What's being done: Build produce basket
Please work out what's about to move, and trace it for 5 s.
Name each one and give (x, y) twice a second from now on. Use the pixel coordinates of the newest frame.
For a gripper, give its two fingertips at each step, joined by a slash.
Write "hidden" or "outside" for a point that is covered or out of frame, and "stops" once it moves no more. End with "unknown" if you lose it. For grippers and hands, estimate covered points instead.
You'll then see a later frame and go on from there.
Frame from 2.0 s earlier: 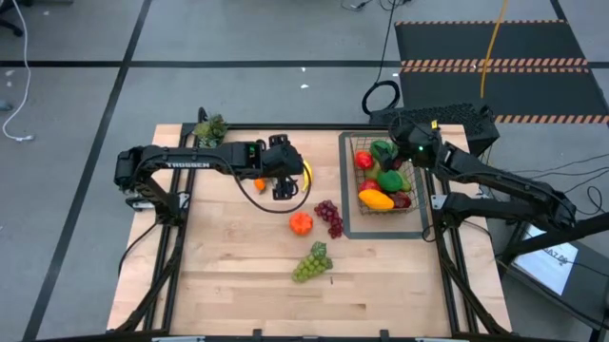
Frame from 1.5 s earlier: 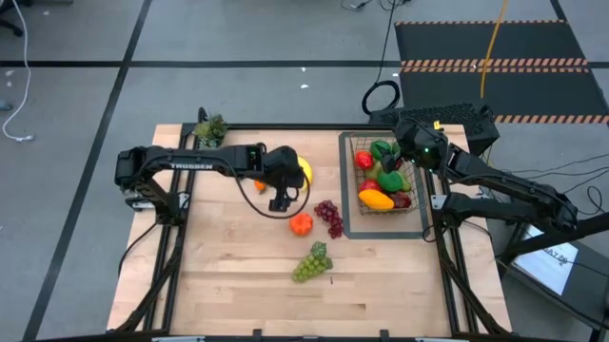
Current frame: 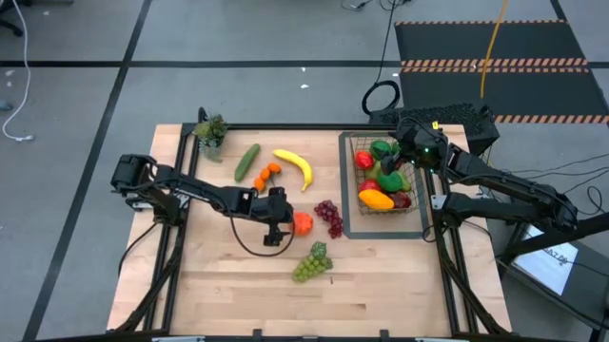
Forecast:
small orange pumpkin: (301, 223) (301, 223) (302, 224) (304, 224) (304, 224) (305, 223) (307, 222) (306, 217) (304, 210) (302, 206) (302, 204)
robot's left gripper: (292, 209)/(290, 233) (292, 211)/(292, 234) (292, 211)/(293, 234) (297, 214)/(298, 236) (298, 214)/(299, 236) (298, 215)/(299, 235) (299, 216)/(299, 233) (303, 212)/(303, 231) (297, 200)/(297, 220) (296, 195)/(295, 213) (297, 195)/(294, 210)

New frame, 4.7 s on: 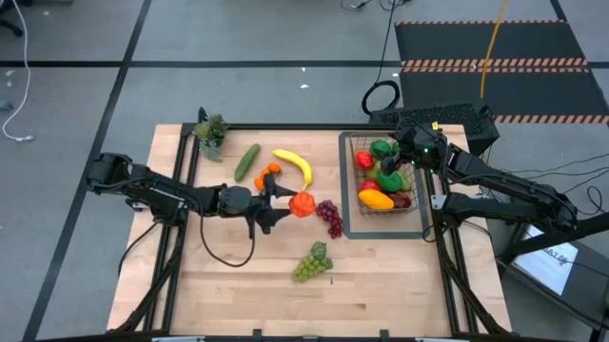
robot's right gripper: (373, 148)/(388, 135) (373, 148)/(388, 134) (373, 148)/(388, 134) (373, 148)/(387, 134) (373, 147)/(387, 133) (371, 142)/(386, 127) (368, 145)/(380, 127) (347, 187)/(347, 162) (324, 208)/(324, 184) (313, 213)/(311, 191) (310, 213)/(307, 194)

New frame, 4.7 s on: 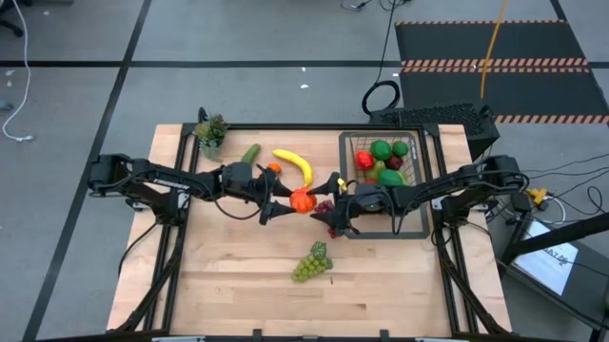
small orange pumpkin: (303, 200) (303, 200) (303, 200) (303, 200) (314, 199) (356, 176) (380, 164) (389, 163) (391, 163) (395, 162) (399, 161)
robot's left gripper: (296, 197)/(295, 212) (296, 198)/(295, 212) (297, 199)/(296, 214) (297, 191)/(293, 215) (278, 156)/(278, 180) (268, 146)/(273, 169) stops
robot's right gripper: (310, 214)/(307, 192) (310, 212)/(307, 194) (308, 211)/(306, 194) (307, 210)/(305, 193) (312, 213)/(313, 195) (354, 186)/(360, 170) (378, 173)/(386, 157) (385, 171)/(393, 156) (387, 172)/(395, 157) (391, 168)/(399, 153) (383, 170)/(396, 150)

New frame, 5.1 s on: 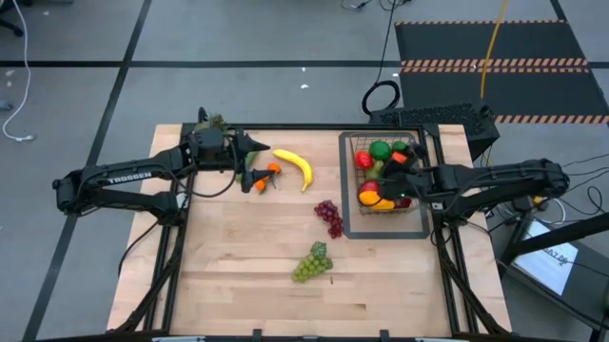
cluster of three tangerines: (266, 176) (266, 176) (266, 176) (266, 176) (266, 176) (266, 176) (266, 176) (265, 174) (280, 161) (303, 167) (310, 185)
robot's left gripper: (270, 149)/(275, 172) (265, 147)/(273, 168) (277, 156)/(284, 177) (277, 167)/(271, 189) (281, 180)/(269, 192) (276, 179)/(268, 187) (273, 181)/(270, 184) (277, 181)/(277, 181) (295, 161)/(295, 162) (311, 162)/(311, 163) (319, 183)/(319, 184)
robot's right gripper: (379, 170)/(393, 150) (361, 156)/(378, 135) (358, 153)/(375, 131) (359, 154)/(375, 132) (359, 155)/(375, 133) (359, 155)/(375, 133) (359, 155)/(375, 133) (359, 155)/(375, 133) (358, 155)/(375, 133) (340, 173)/(351, 148) (314, 190)/(318, 168)

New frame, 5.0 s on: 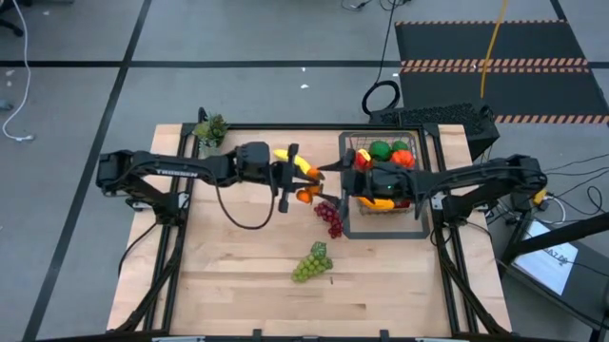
cluster of three tangerines: (310, 185) (313, 186) (316, 187) (321, 184) (340, 181) (346, 174) (348, 173) (350, 172) (350, 166) (347, 156) (348, 154)
robot's left gripper: (319, 183)/(319, 184) (320, 185)/(320, 186) (321, 187)/(320, 188) (315, 166)/(314, 187) (307, 156)/(309, 177) stops
robot's right gripper: (314, 190)/(318, 168) (313, 191)/(314, 176) (314, 185)/(314, 181) (322, 179)/(322, 178) (340, 176)/(340, 175) (347, 171)/(347, 170) (352, 163)/(352, 162) (351, 170)/(351, 169) (350, 170)/(351, 169) (350, 153)/(351, 152) (351, 147)/(352, 147)

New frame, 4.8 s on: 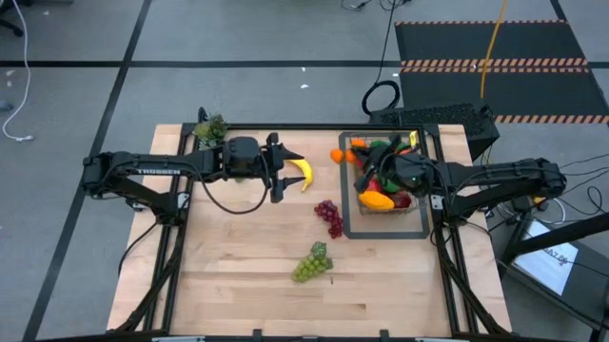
cluster of three tangerines: (348, 152) (346, 156) (367, 146) stops
robot's left gripper: (304, 159)/(305, 178) (304, 159)/(305, 178) (303, 159)/(305, 178) (303, 159)/(305, 178) (304, 159)/(305, 178) (303, 159)/(304, 178) (296, 153)/(299, 170) (281, 146)/(286, 161) (243, 148)/(256, 156) (240, 156)/(252, 164) (240, 161)/(251, 170)
robot's right gripper: (352, 148)/(352, 147) (349, 151)/(349, 150) (371, 144)/(372, 143) (377, 142)/(377, 141) (373, 141)/(380, 135) (370, 140)/(381, 131) stops

